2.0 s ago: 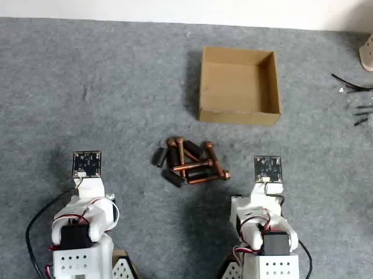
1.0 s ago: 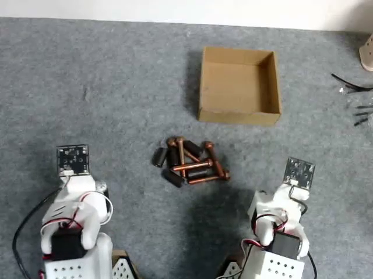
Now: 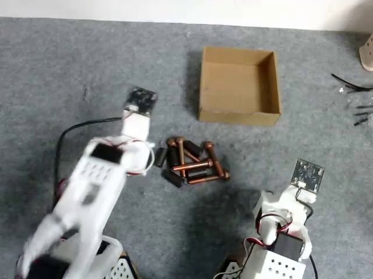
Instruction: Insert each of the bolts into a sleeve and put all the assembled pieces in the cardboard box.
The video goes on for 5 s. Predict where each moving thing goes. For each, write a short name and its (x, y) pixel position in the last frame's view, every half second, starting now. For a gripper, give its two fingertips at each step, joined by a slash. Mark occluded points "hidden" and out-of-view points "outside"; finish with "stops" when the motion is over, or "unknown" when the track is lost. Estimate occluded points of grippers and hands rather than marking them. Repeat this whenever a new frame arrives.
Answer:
left gripper: (137, 145)/(140, 146) (131, 153)/(134, 153) (129, 155)/(133, 155) (125, 154)/(128, 154) (115, 153)/(119, 153) (104, 150)/(108, 149) (98, 148)/(101, 147) stops
right gripper: (265, 194)/(269, 195) (246, 183)/(250, 184) (227, 166)/(231, 165) (196, 159)/(202, 156) (173, 163)/(183, 157) (160, 162)/(173, 158) (149, 157)/(165, 155) (151, 157)/(166, 156) (152, 155)/(167, 156) (154, 153)/(167, 156) (159, 148)/(170, 150)

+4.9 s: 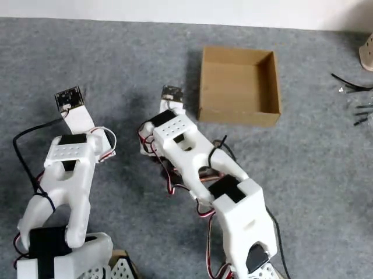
black sleeve: hidden hidden (216, 143) (235, 158) (243, 165) stops
copper bolt: hidden (182, 156) (182, 156) (182, 156) (182, 156) (182, 156) (181, 156) (179, 156) (176, 156) stops
left gripper: (98, 148)/(101, 147) (98, 147)/(101, 146) (107, 146)/(110, 145) (140, 153)/(144, 152) (157, 153)/(166, 153) (173, 147)/(187, 148) (176, 146)/(189, 146) (170, 146)/(184, 146) (174, 148)/(181, 148) stops
right gripper: (157, 152)/(168, 155) (168, 132)/(179, 132) (211, 145)/(222, 145) (229, 160)/(240, 161) (237, 167)/(249, 169) stops

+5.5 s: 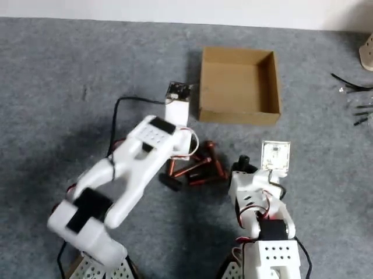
black sleeve: (243, 163) (215, 150) (196, 142) (191, 144) (186, 147) (185, 148) (184, 150) (183, 151) (186, 150) (195, 145) (207, 146)
copper bolt: (174, 156) (172, 138) (171, 128) (171, 129) (172, 131) (175, 132) (178, 139) (180, 146) (186, 148) (195, 143) (207, 144)
left gripper: (172, 146)/(178, 147) (168, 131)/(175, 132) (166, 122)/(173, 124) (165, 123)/(173, 125) (164, 124)/(173, 126) (167, 125)/(176, 126) (170, 132)/(180, 134) (172, 142)/(189, 145) (165, 140)/(196, 146) (152, 135)/(184, 138) (134, 132)/(146, 132)
right gripper: (237, 165)/(249, 166) (208, 152)/(220, 149) (189, 145)/(201, 139) (184, 148)/(196, 140) (180, 151)/(190, 141) (178, 152)/(189, 142) (178, 154)/(190, 143) (177, 155)/(190, 144) (181, 152)/(193, 142) (189, 147)/(202, 139) (201, 147)/(214, 140)

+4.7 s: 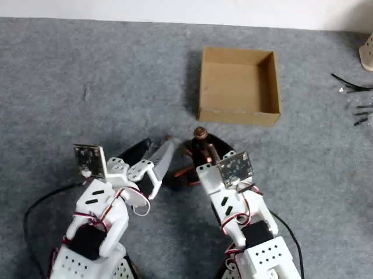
black sleeve: (199, 144) (213, 148) (217, 133) (237, 93) (238, 93) hidden (223, 101) (214, 102) stops
copper bolt: (199, 142) (213, 145) (217, 130) (237, 91) (239, 92) hidden (223, 101) (214, 102) stops
left gripper: (149, 138)/(174, 138) (124, 127)/(127, 128) (125, 128)/(128, 129) (125, 129)/(128, 130) (125, 129)/(128, 130) (125, 129)/(128, 130) (125, 129)/(128, 130) (121, 128)/(123, 129) stops
right gripper: (193, 145)/(206, 138) (206, 148)/(220, 141) (211, 135)/(224, 131) (231, 94)/(242, 96) (231, 94)/(245, 99) (233, 95)/(250, 101) (221, 117)/(236, 119) (197, 150)/(211, 145) (188, 156)/(201, 149) (185, 155)/(197, 146) (188, 154)/(199, 145)

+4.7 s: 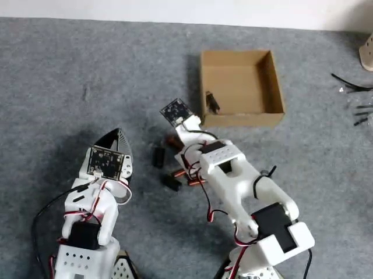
left gripper: (118, 128)/(121, 128) (118, 128)/(121, 128) (118, 128)/(121, 128) (118, 128)/(121, 128) (118, 128)/(121, 128) (118, 128)/(121, 128) (121, 130)/(124, 131) (137, 140)/(141, 141) (154, 150)/(158, 151) (167, 157)/(173, 158) (167, 154)/(178, 151)
right gripper: (186, 155)/(197, 145) (189, 153)/(200, 144) (189, 153)/(200, 144) (190, 152)/(202, 144) (190, 152)/(202, 144) (190, 152)/(201, 145) (192, 152)/(202, 146) (201, 155)/(212, 149) (210, 158)/(221, 153) (217, 160)/(228, 156) (217, 159)/(228, 155)

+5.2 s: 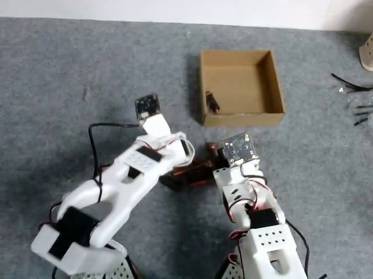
black sleeve: (223, 156) (223, 156) (223, 156) (222, 155) (220, 151) (214, 142) (205, 136) (196, 130) (186, 143) stops
copper bolt: (185, 152) (185, 152) (183, 151) (178, 151) (179, 141) (169, 128) (157, 118) (160, 121) (163, 121) (166, 124) (169, 126)
left gripper: (167, 153)/(179, 148) (170, 149)/(181, 143) (173, 147)/(180, 143) (174, 143)/(181, 142) (175, 133)/(182, 135) (163, 118)/(173, 119) (150, 107)/(161, 106) (149, 111)/(161, 110) (150, 110)/(162, 108) (155, 112)/(167, 111) (159, 115)/(170, 113)
right gripper: (217, 159)/(228, 155) (217, 159)/(228, 155) (217, 159)/(228, 155) (217, 159)/(228, 155) (215, 154)/(226, 150) (209, 144)/(220, 139) (199, 138)/(211, 132) (190, 132)/(202, 126) (179, 146)/(191, 137) stops

